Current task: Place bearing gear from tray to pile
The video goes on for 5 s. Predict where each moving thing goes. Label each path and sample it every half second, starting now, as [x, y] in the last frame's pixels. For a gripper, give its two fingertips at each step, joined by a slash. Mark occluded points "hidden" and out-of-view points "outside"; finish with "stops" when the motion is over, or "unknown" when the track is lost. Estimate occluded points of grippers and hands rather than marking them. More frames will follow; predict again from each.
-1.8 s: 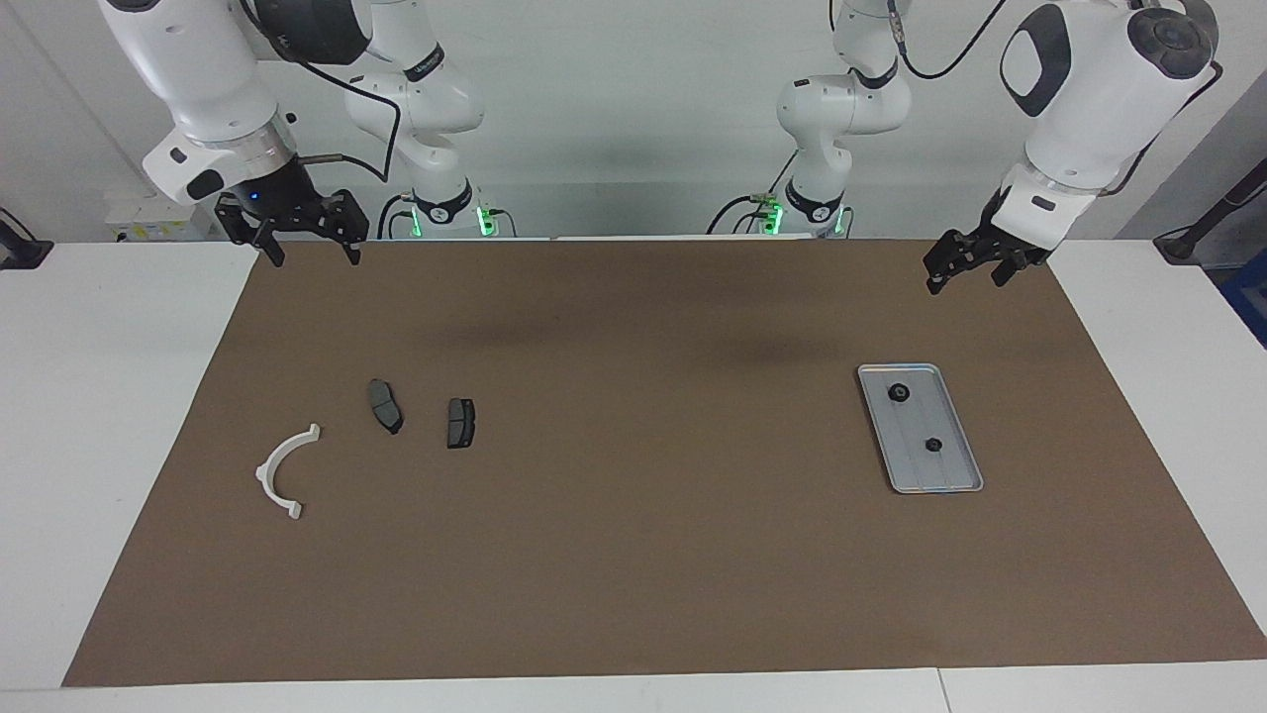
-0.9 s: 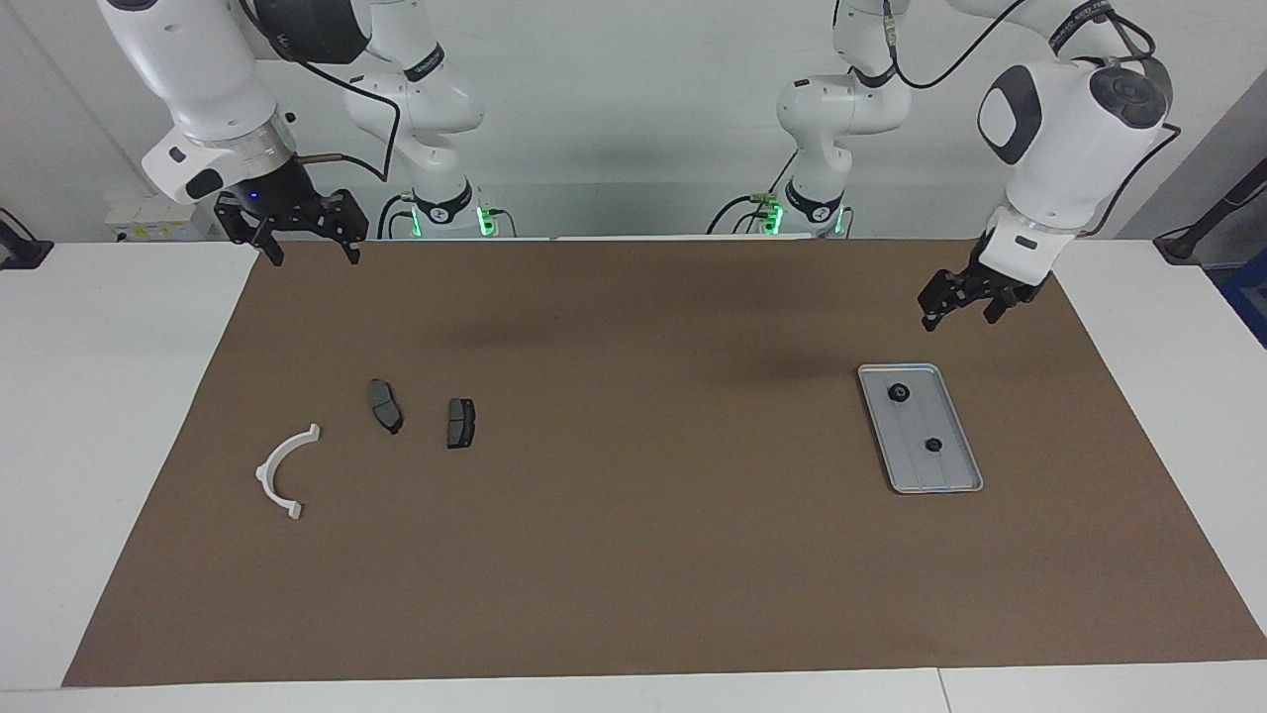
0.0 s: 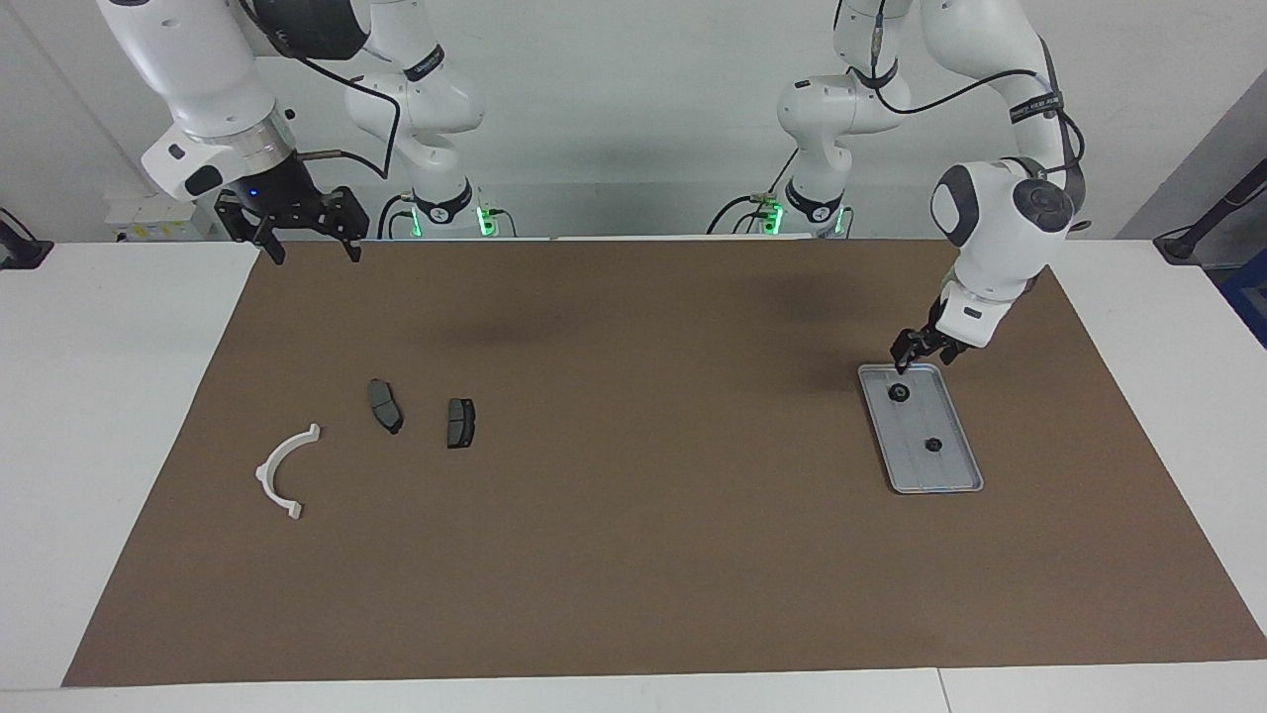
larger black bearing gear: [899, 392] [899, 392] [899, 392] [899, 392] [897, 392] [854, 388] [740, 394] [644, 405] [629, 416] stops
robot's left gripper: [903, 371]/[945, 361] [887, 388]/[921, 380] [882, 393]/[916, 387] [882, 396]/[913, 390] [888, 396]/[905, 393] [869, 390]/[887, 386] [729, 382]/[747, 375] [631, 412]/[648, 403] [620, 418]/[637, 410] stops

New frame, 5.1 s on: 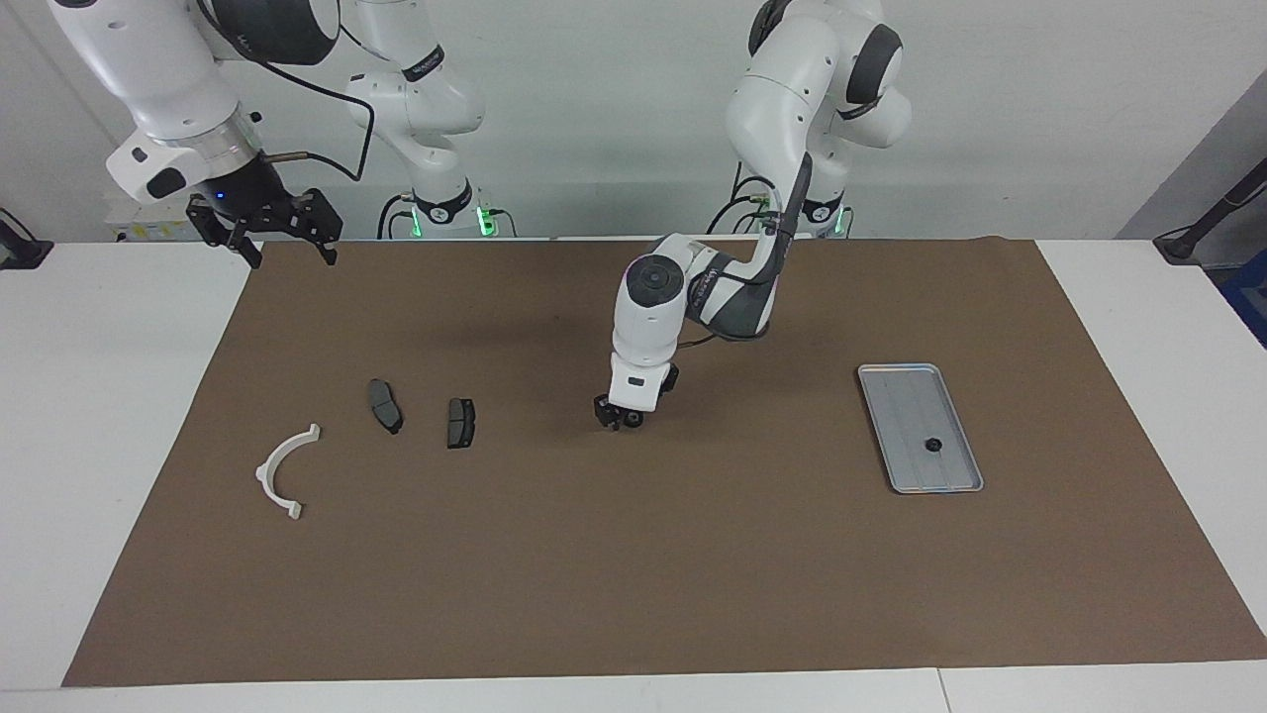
robot's left gripper: [614, 427]/[646, 409] [635, 427]/[677, 399] [750, 421]/[800, 400] [885, 427]/[939, 418] [949, 442]/[995, 437] [929, 451]/[969, 446] [923, 447]/[957, 443] [921, 447]/[953, 444] [919, 448]/[951, 444] [923, 448]/[944, 445] [931, 448]/[944, 447]
robot's right gripper: [259, 263]/[329, 260] [267, 267]/[336, 264] [266, 274]/[336, 271] [279, 318]/[349, 313] [427, 344]/[492, 343] [539, 356]/[599, 358] [591, 375]/[646, 379] [595, 395]/[646, 401] [596, 401]/[646, 409] [600, 407]/[651, 415] [610, 408]/[660, 414]

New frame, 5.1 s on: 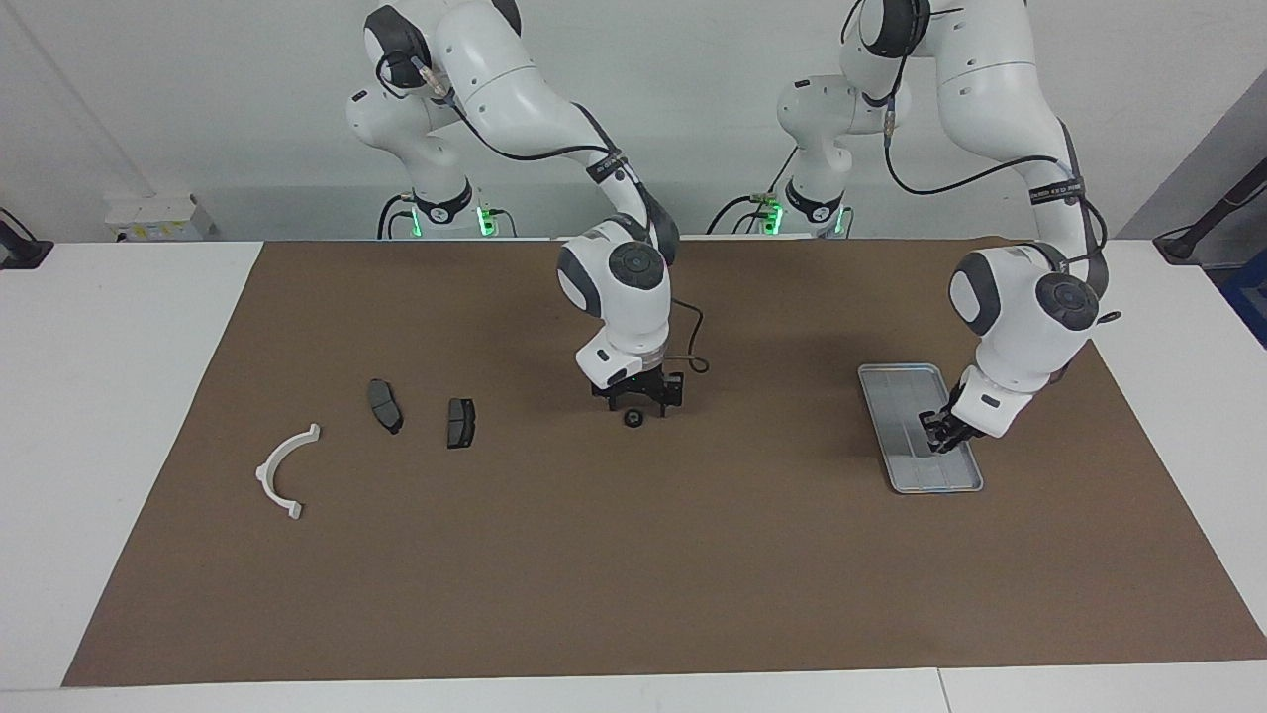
larger black bearing gear: [633, 418] [633, 418] [608, 432] [571, 449] [486, 470] [433, 481] [389, 492] [363, 497] [360, 493] [367, 485] [368, 483]
smaller black bearing gear: [938, 446] [905, 446] [860, 441] [810, 436] [732, 422] [681, 414] [667, 412] stops
robot's left gripper: [936, 449]/[949, 447] [906, 449]/[919, 446] [833, 443]/[846, 439] [812, 439]/[825, 435] [728, 424]/[740, 419] [677, 415]/[689, 410] [659, 411]/[670, 407] [660, 417]/[672, 412] [660, 418]/[673, 412] [652, 419]/[696, 398] [736, 407]/[777, 380]
robot's right gripper: [614, 408]/[661, 414] [620, 413]/[654, 417] [629, 415]/[646, 416] [560, 445]/[577, 445] [481, 461]/[500, 459] [417, 475]/[437, 471] [371, 484]/[391, 479] [347, 488]/[367, 482] [356, 488]/[375, 482] [358, 478]/[376, 473] [345, 479]/[388, 467]

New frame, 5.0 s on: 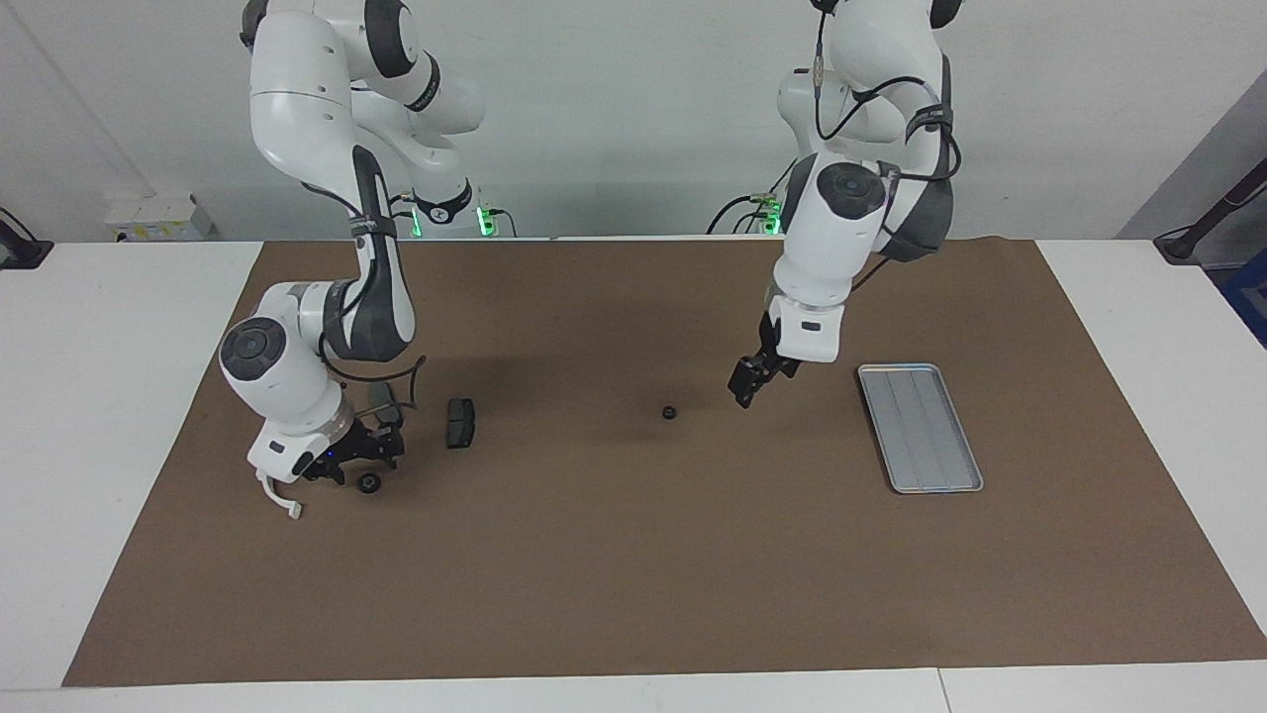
robot's left gripper: [745, 404]/[786, 376] [864, 347]/[910, 325] [905, 278]/[956, 261] [927, 254]/[983, 244] [945, 247]/[1002, 239] [954, 253]/[1011, 245] [951, 257]/[1009, 249] [949, 281]/[1008, 273] stops
robot's right gripper: [343, 479]/[390, 466] [345, 472]/[409, 459] [369, 417]/[439, 406] [526, 378]/[592, 372] [626, 360]/[687, 355] [642, 381]/[698, 375] [640, 394]/[693, 388] [643, 399]/[694, 393] [645, 404]/[696, 398] stops

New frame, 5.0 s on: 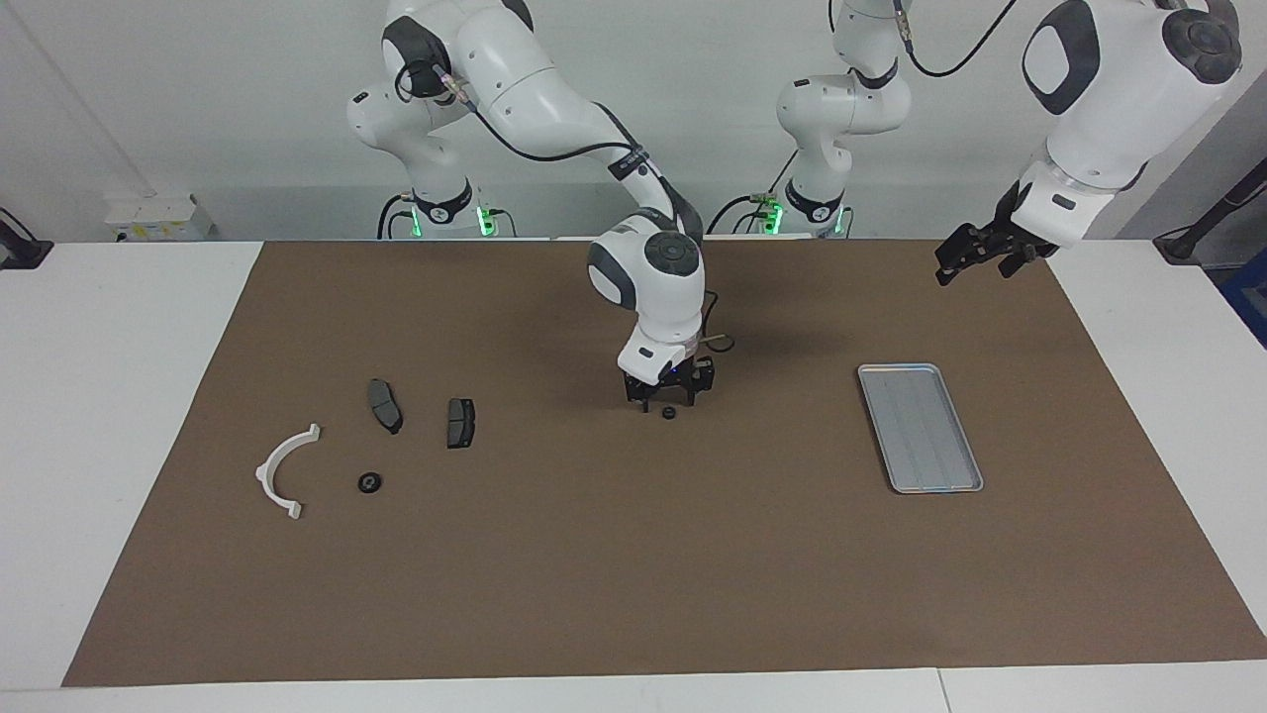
smaller black bearing gear: [669, 412] [668, 412] [655, 417] [560, 441] [418, 474] [394, 480] [406, 477] stops
robot's right gripper: [647, 410]/[689, 404] [662, 410]/[676, 409] [651, 412]/[662, 411] [549, 436]/[562, 434] [392, 470]/[405, 466] [391, 476]/[403, 472] [399, 473]/[410, 468] [403, 471]/[414, 467] [398, 474]/[419, 466] [360, 477]/[420, 458] [320, 434]/[389, 418]

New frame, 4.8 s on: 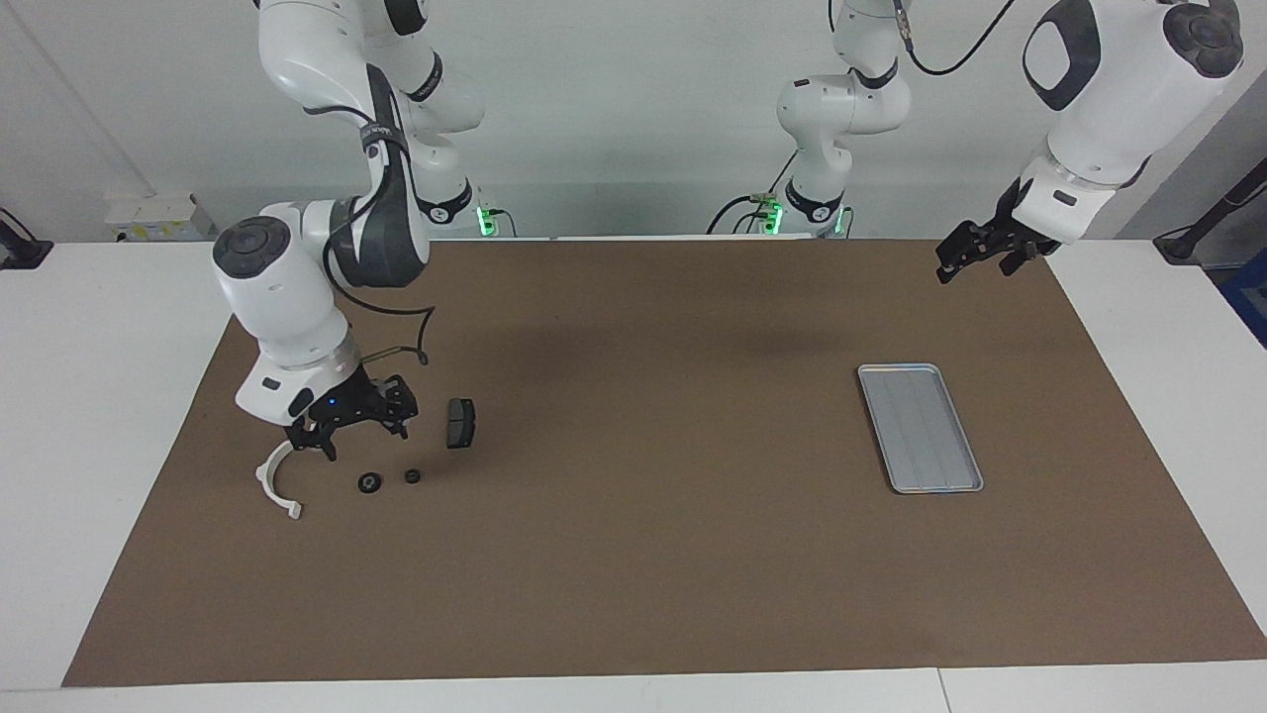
robot's right gripper: [335, 455]/[401, 435] [314, 390]/[384, 382] [314, 359]/[383, 357] [304, 334]/[373, 334] [298, 330]/[366, 333] [291, 327]/[359, 331] [287, 312]/[356, 315] [275, 287]/[347, 289] stops

